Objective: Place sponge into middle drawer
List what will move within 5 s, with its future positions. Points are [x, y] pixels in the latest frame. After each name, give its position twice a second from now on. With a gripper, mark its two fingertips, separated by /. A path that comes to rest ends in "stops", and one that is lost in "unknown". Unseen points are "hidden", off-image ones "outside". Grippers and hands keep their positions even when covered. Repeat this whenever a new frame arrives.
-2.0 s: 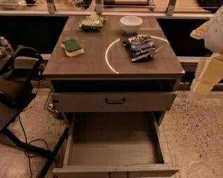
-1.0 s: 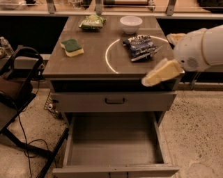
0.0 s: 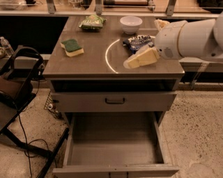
green and yellow sponge: [72, 48] [72, 48] [72, 48] [72, 48] [68, 48] [61, 49] [58, 50] [58, 50] [63, 45] [73, 30] [85, 14]
robot gripper: [125, 65]/[155, 22] [100, 63]/[127, 28] [75, 61]/[98, 35] [56, 60]/[77, 40] [52, 60]/[72, 42] [52, 58]/[68, 44] [53, 56]/[65, 46] [53, 56]/[65, 46] [59, 50]/[70, 40] [69, 36]/[82, 25] [82, 21]/[95, 9]

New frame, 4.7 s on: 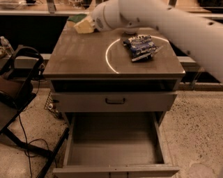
green and yellow sponge: [78, 22] [90, 18] [105, 29] [118, 56] [122, 70] [131, 91] [140, 112] [146, 129] [145, 136] [130, 139] [116, 142]
robot gripper: [75, 27]/[87, 16] [87, 25]/[100, 12] [103, 35]/[115, 22] [116, 64]/[126, 49] [119, 76]/[129, 62] [129, 98]/[137, 83] [138, 120]/[146, 104] [145, 137]/[151, 121] [144, 144]/[149, 128] [128, 146]/[133, 131] [116, 148]/[119, 134]

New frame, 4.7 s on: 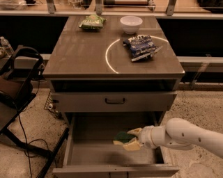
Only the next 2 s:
green and yellow sponge: [124, 140] [112, 143] [106, 144] [103, 144] [103, 143]
robot gripper: [123, 146]/[128, 132] [112, 149]/[115, 135] [106, 150]/[108, 136] [103, 150]/[105, 137] [103, 150]/[105, 136]

